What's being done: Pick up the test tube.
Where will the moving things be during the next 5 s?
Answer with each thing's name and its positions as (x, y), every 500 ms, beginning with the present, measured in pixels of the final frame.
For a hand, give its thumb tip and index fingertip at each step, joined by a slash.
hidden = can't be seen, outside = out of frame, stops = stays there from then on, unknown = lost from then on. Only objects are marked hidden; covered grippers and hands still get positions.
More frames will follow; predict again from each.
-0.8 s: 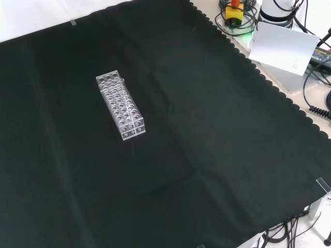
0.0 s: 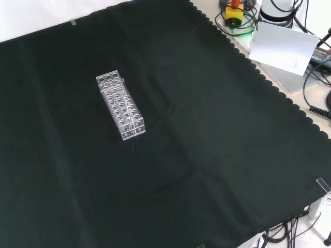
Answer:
white five-fingered robot hand: outside outside outside (148, 12)/(109, 7) (138, 33)/(99, 31) (128, 53)/(91, 53) (124, 66)/(88, 67) (128, 70)/(95, 72) (132, 74)/(102, 77) (135, 78)/(108, 82) (135, 83)/(111, 87)

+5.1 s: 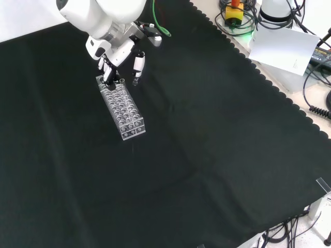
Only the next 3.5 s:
clear test tube: (126, 99) (127, 98) (126, 98) (125, 98) (124, 94) (123, 89) (121, 83) (119, 77)
white five-fingered robot hand: (135, 84)/(112, 88) (133, 85)/(118, 87) (131, 85)/(117, 88) (129, 85)/(116, 89) (129, 82)/(115, 85) (126, 77)/(112, 79) (124, 71)/(108, 74) (121, 65)/(105, 68)

